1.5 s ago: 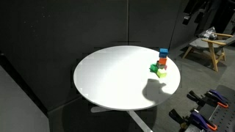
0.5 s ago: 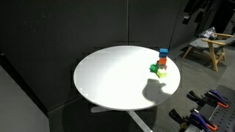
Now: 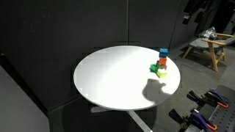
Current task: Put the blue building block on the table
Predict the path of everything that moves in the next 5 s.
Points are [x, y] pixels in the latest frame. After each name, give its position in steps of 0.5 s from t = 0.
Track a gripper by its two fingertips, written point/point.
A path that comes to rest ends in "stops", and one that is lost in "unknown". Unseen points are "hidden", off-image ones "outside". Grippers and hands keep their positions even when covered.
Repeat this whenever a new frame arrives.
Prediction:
gripper: [197, 23]/[185, 25] [196, 23]/[184, 25] [189, 21]/[176, 21] [185, 18]/[170, 19] [181, 18]/[165, 18] [176, 24]/[162, 24] [173, 29]/[160, 29] [171, 32]/[158, 32] [170, 35]/[158, 35] stops

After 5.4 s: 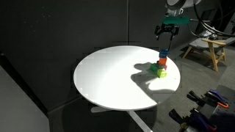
gripper: [171, 40]/[159, 40] [172, 44]/[160, 44] [174, 46]/[161, 46] [174, 47]/[162, 47] [174, 48]/[161, 48] [173, 49]/[161, 50] [173, 50]/[161, 50] [173, 50]/[161, 50] [173, 50]/[161, 50] [173, 48]/[161, 48] [172, 47]/[160, 47]

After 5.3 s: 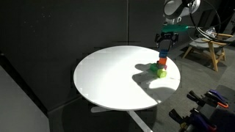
blue building block: [163, 53] [163, 53] [163, 53] [163, 53] [164, 53] [164, 53] [165, 52] [164, 51] [164, 50] [161, 52] [158, 55]
gripper: [171, 47]/[159, 48] [171, 48]/[159, 49] [171, 50]/[159, 50] [171, 50]/[159, 50] [172, 50]/[160, 51] [170, 52]/[161, 53] [169, 52]/[162, 53] [168, 50]/[161, 51] [168, 49]/[161, 50] [165, 50]/[159, 51] [161, 53]/[155, 55]

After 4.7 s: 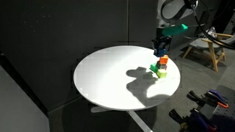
blue building block: [160, 52] [157, 56] [155, 62] [155, 65] [155, 67] [155, 68] [155, 74] [155, 76] stops
gripper: [164, 51]/[158, 53] [161, 55]/[155, 57] [159, 59]/[153, 62] [158, 62]/[153, 65] [158, 65]/[153, 67] [159, 66]/[154, 69] [161, 64]/[153, 68] [161, 62]/[152, 66] [161, 57]/[152, 61] [162, 53]/[152, 57] [165, 49]/[156, 52]

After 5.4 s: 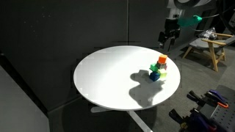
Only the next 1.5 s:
gripper: [172, 45]/[163, 49] [182, 40]/[172, 43] [189, 34]/[179, 37] [195, 32]/[184, 34]

